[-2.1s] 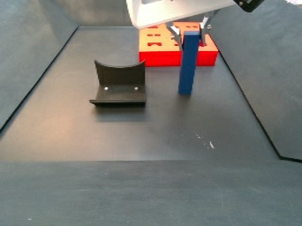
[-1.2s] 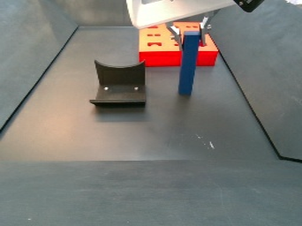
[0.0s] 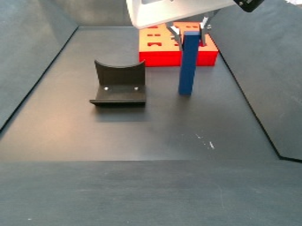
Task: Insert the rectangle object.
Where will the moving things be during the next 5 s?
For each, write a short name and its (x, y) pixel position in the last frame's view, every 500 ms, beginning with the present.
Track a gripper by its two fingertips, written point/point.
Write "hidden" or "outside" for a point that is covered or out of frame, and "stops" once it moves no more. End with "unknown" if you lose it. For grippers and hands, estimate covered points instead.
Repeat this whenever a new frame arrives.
blue rectangular peg: (189, 63) (189, 63) (189, 63) (189, 63) (189, 63) (189, 63) (189, 63) (189, 63) (200, 58) (209, 37) (210, 17)
robot gripper: (182, 49)/(203, 45) (182, 49)/(203, 45) (182, 49)/(203, 45) (182, 49)/(203, 45) (182, 49)/(203, 45) (182, 49)/(203, 45) (182, 49)/(203, 45) (182, 49)/(203, 44) (190, 45)/(208, 38) (200, 21)/(219, 13) outside

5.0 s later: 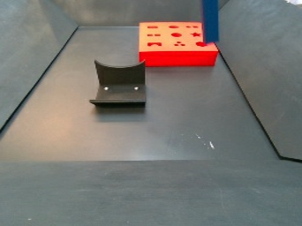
blue rectangular peg: (210, 17) (202, 10) (194, 5) hidden hidden hidden hidden hidden hidden hidden hidden

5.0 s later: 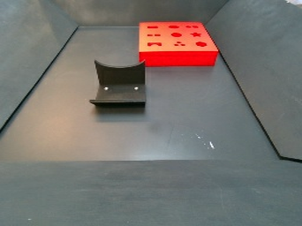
blue rectangular peg: hidden hidden hidden (158, 1) (158, 3) (157, 6) (153, 10) (151, 12) stops

